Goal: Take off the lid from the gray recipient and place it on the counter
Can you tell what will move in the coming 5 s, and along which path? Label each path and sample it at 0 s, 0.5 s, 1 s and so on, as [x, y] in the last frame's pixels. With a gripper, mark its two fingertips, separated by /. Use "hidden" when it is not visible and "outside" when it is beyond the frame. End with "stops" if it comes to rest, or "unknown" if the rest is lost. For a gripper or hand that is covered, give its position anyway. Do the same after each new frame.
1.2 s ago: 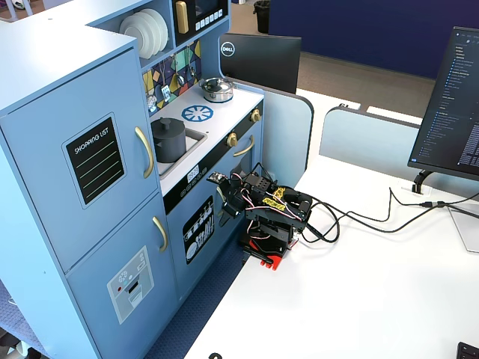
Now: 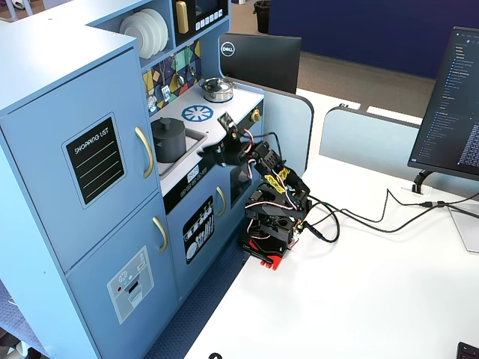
gray round lid: [168, 127] [168, 127] [168, 127] [168, 127] [167, 124] [182, 107] [198, 105] [207, 118] [210, 120] stops
black robot gripper: [197, 153]/[199, 151] [171, 132]/[183, 123] [162, 132]/[174, 123] [158, 129]/[165, 124] [158, 123]/[162, 120] [176, 106]/[180, 103] [192, 103]/[196, 101] [201, 116]/[205, 113] [200, 119]/[211, 114] [200, 113]/[213, 110] [208, 163]/[215, 160]

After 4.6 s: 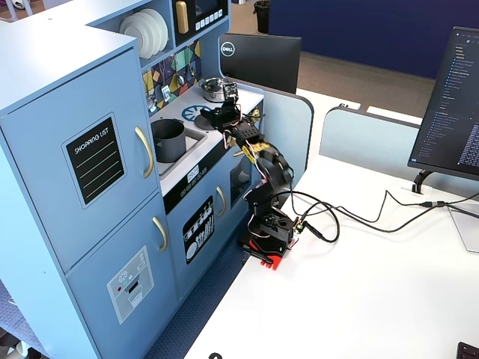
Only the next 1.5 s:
black robot gripper: [200, 111]/[213, 108] [210, 176]/[216, 173] [219, 213]/[221, 212] [222, 222]/[224, 220]

